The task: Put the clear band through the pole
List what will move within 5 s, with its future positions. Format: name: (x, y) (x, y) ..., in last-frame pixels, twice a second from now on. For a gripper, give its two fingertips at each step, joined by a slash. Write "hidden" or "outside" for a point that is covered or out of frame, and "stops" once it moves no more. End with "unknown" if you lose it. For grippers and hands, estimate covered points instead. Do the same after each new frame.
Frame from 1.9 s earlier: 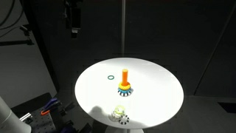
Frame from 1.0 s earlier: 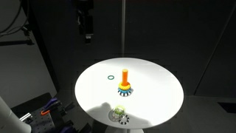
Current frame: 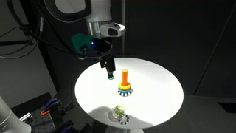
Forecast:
gripper: (110, 78)/(103, 68) (112, 82)/(105, 72) (113, 87)/(107, 77) (117, 98)/(110, 87) (116, 110)/(111, 98) (117, 117)/(112, 105) (118, 117)/(112, 106) (119, 115)/(112, 105) (118, 113)/(112, 103) (119, 111)/(113, 101) (119, 108)/(113, 99)

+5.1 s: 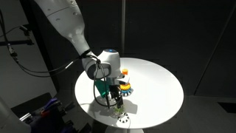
clear plastic ring: (118, 110) (118, 111) (120, 109) (122, 99) (124, 87) (126, 76) (127, 71) (127, 67) (127, 67) (126, 69) (126, 71)
gripper: (119, 108)/(113, 99) (118, 109)/(114, 102) (119, 106)/(118, 104) (122, 98)/(120, 95) (123, 85)/(121, 83) (126, 74)/(125, 72) (126, 66)/(125, 65) (127, 66)/(125, 64) (126, 67)/(125, 65) (125, 68)/(124, 67) (125, 70)/(124, 68)

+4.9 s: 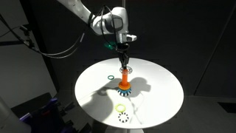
clear plastic ring: (126, 70) (125, 72) (128, 85) (131, 98) (131, 100) (131, 101) (131, 101) stops
gripper: (125, 69)/(124, 68) (125, 70)/(124, 69) (126, 70)/(122, 67) (126, 70)/(122, 66) (126, 71)/(122, 67) (129, 73)/(124, 68) (134, 79)/(129, 73) (138, 92)/(133, 84) (138, 102)/(133, 94) (137, 108)/(132, 99) (136, 109)/(132, 100)

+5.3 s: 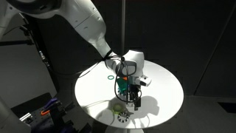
clear plastic ring: (130, 102) (131, 102) (132, 101) (136, 91) (136, 80) (134, 69) (130, 66) (126, 65) (126, 67) (125, 68) (125, 69)
gripper: (136, 110)/(132, 101) (134, 111)/(131, 103) (134, 107)/(133, 105) (139, 96)/(138, 94) (141, 85)/(139, 82) (138, 74)/(136, 72) (133, 68)/(131, 67) (129, 69)/(128, 67) (129, 71)/(128, 69) (129, 72)/(127, 70) (129, 73)/(127, 72)

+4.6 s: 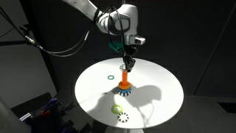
gripper: (129, 72)/(127, 70) (128, 74)/(127, 72) (128, 74)/(127, 72) (128, 74)/(126, 72) (127, 73)/(125, 71) (127, 73)/(125, 71) (128, 74)/(124, 69) (129, 75)/(123, 69) (130, 73)/(124, 68) (133, 71)/(127, 65) (136, 71)/(130, 66)

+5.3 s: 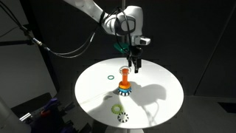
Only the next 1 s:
clear plastic ring: (125, 70) (125, 83) (125, 83)

